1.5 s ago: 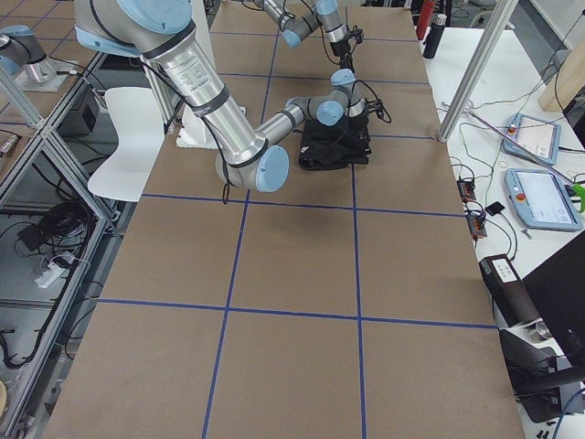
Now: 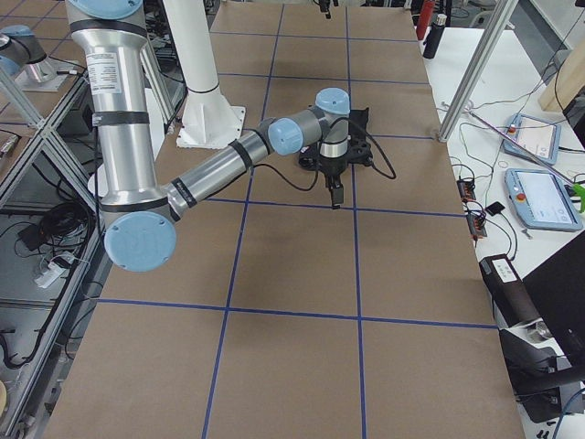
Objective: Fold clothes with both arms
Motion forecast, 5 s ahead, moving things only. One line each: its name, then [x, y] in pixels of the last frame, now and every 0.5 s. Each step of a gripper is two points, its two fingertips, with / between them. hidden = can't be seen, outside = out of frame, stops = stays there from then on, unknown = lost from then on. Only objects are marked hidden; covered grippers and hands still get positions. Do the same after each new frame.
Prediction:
robot's left gripper: [336, 8]/[328, 19] outside outside outside stops
robot's right gripper: [329, 189]/[335, 209] [298, 245]/[305, 273] [278, 282]/[279, 313] [278, 287]/[278, 319] [276, 288]/[276, 320] [275, 289]/[275, 321] [275, 289]/[275, 321] [275, 289]/[275, 321] [276, 287]/[277, 319] stops

